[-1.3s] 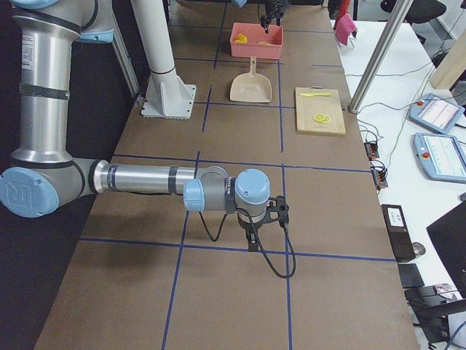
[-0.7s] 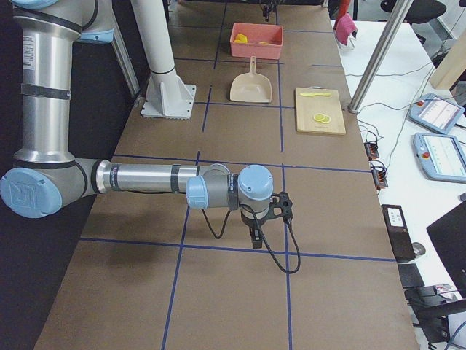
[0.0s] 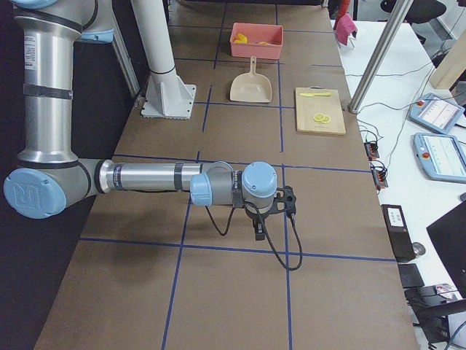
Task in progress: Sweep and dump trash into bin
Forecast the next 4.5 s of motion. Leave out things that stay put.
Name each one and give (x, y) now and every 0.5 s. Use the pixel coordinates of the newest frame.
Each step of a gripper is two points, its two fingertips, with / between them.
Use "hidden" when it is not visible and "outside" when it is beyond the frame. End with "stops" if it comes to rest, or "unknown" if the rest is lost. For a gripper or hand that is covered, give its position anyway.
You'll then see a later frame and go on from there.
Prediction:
robot's right gripper: (256, 208)/(259, 234) (256, 207)/(258, 233) (258, 207)/(260, 232) (259, 206)/(261, 232) (258, 208)/(260, 234) (258, 216)/(259, 243) (255, 225)/(254, 252) stops

